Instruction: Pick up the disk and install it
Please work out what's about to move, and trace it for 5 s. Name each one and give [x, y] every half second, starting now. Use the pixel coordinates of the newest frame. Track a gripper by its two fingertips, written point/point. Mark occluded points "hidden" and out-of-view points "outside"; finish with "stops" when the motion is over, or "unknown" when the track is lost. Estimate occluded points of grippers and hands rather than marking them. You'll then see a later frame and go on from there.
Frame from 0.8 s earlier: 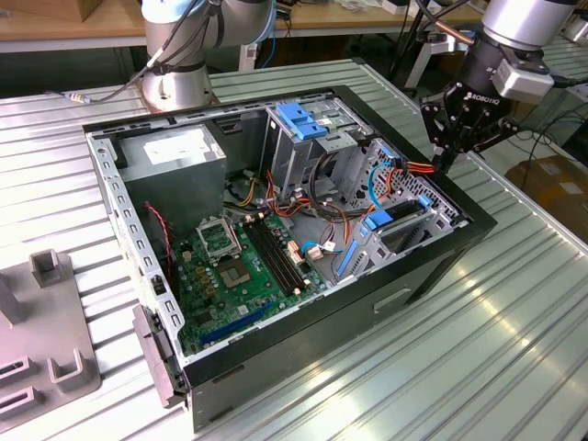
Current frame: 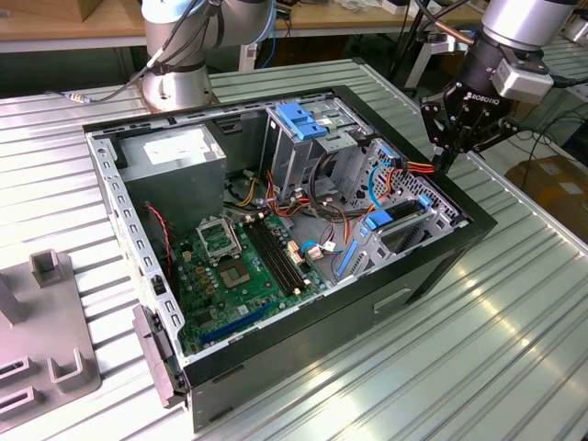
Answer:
gripper: [437, 164]/[442, 165] [437, 164]/[442, 165] [437, 164]/[442, 165] [437, 164]/[442, 165] [432, 166]/[437, 167] [431, 166]/[436, 167] [430, 167]/[434, 168] [427, 168]/[431, 169] stops

